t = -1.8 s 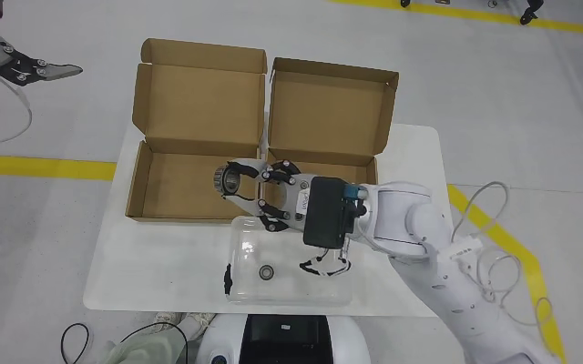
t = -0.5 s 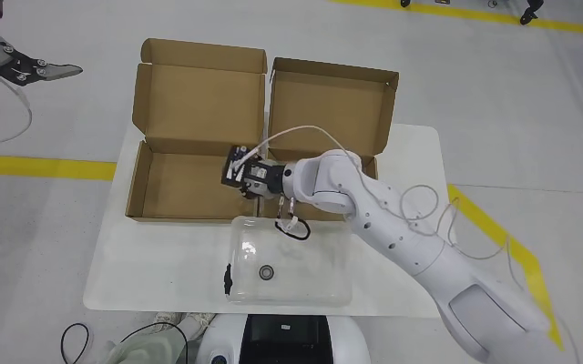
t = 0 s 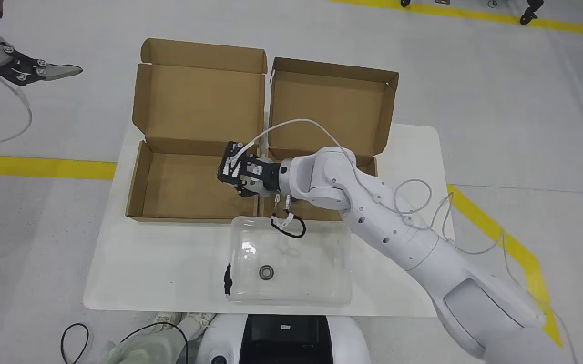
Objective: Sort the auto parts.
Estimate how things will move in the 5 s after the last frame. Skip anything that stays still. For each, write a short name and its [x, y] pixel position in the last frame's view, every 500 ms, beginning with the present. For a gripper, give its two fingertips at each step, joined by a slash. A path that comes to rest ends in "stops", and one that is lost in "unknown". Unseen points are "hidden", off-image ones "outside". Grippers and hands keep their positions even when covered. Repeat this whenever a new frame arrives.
robot's right gripper: [222, 181]/[224, 174] [224, 184]/[226, 177] [223, 195]/[225, 189] [220, 201]/[222, 196] [222, 202]/[224, 196] [221, 204]/[229, 186] [206, 195]/[212, 177] [200, 200]/[206, 179] [232, 228]/[240, 203] [240, 232]/[245, 214] [239, 233]/[246, 212]

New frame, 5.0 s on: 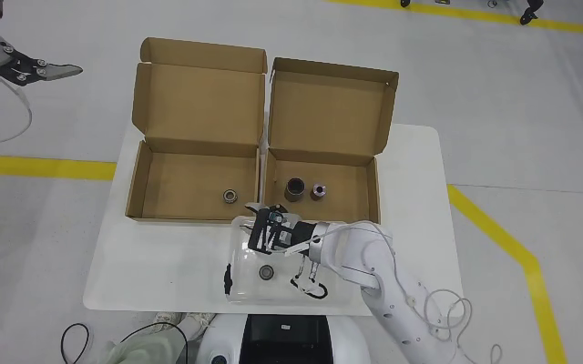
robot's right gripper: [239, 233]/[246, 212] [243, 257]/[251, 229] [254, 284]/[257, 258] [262, 289]/[265, 261] [257, 294]/[260, 266] [252, 283]/[256, 256] [267, 279]/[271, 251] [263, 292]/[265, 263] [263, 293]/[265, 257] [263, 271]/[272, 237] [266, 289]/[270, 254]

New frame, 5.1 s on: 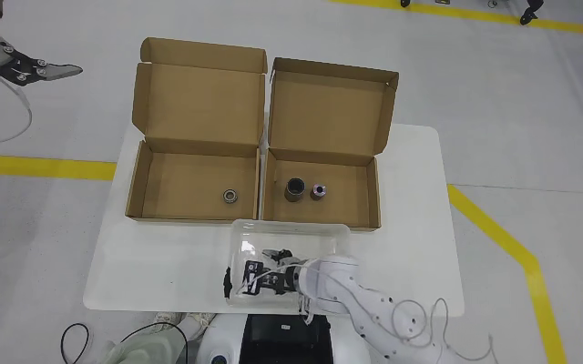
metal roller bearing: hidden hidden hidden hidden hidden [255, 243] [241, 217] [237, 191] [233, 178] [228, 182] [223, 187]
robot's right gripper: [264, 289]/[269, 253] [264, 268]/[275, 235] [263, 278]/[271, 244] [261, 269]/[266, 251] [258, 260]/[259, 254] [250, 253]/[252, 247] [237, 224]/[240, 217] [230, 203]/[233, 195] [228, 191]/[232, 181] [223, 191]/[227, 180] [214, 203]/[219, 193]

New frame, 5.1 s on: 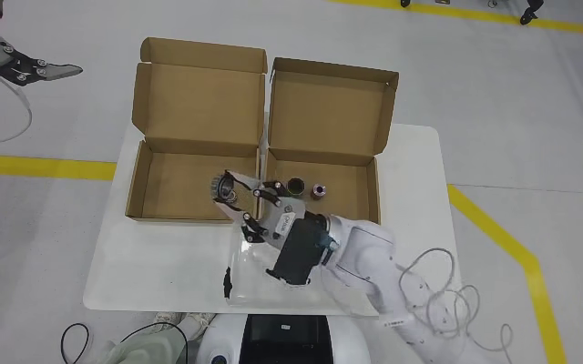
metal roller bearing: [222, 187] [242, 172] [231, 176] hidden hidden hidden hidden hidden [235, 188] stops
robot's right gripper: [215, 202]/[219, 192] [235, 182]/[239, 175] [226, 185]/[228, 179] [218, 190]/[220, 184] [224, 190]/[226, 185] [226, 192]/[228, 186] [216, 191]/[224, 170] [198, 192]/[207, 168] [238, 207]/[262, 165] [267, 215]/[308, 162] [307, 224]/[358, 179]

